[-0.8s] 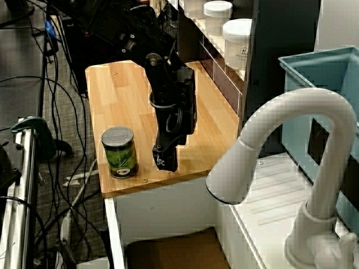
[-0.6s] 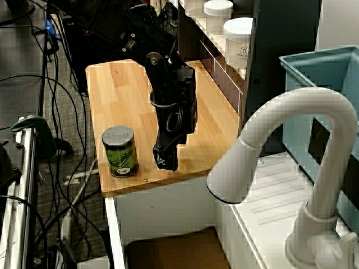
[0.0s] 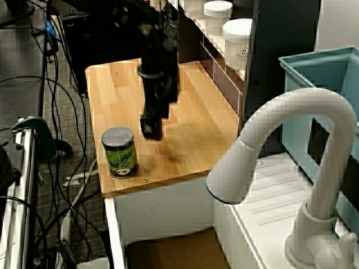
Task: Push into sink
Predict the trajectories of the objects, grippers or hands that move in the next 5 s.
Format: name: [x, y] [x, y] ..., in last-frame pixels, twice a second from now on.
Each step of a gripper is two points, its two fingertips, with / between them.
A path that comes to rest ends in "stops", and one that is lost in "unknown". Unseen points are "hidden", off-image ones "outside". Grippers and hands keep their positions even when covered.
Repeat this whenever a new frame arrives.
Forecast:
green labeled can: [120, 152] [120, 152] [120, 152] [120, 152] [120, 152] [120, 152] [120, 152] [125, 154] [131, 156] [164, 157] [183, 163]
black robot gripper: [153, 138]/[156, 134] [126, 116]/[129, 111] [110, 98]/[114, 94] [110, 84]/[113, 81] [112, 84]/[114, 80] [106, 92]/[109, 88] [102, 107]/[105, 103] [105, 131]/[108, 127] [107, 155]/[111, 150] [137, 180]/[141, 175] [156, 190]/[160, 184]

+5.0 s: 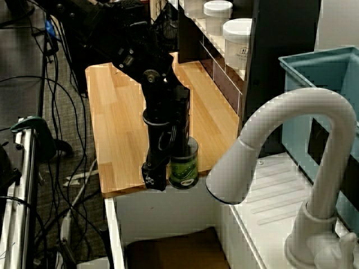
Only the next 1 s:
green labeled can: [183, 163] [191, 198] [199, 233]
black robot gripper: [156, 190]/[160, 184] [148, 188]/[152, 182] [141, 185]/[145, 180]

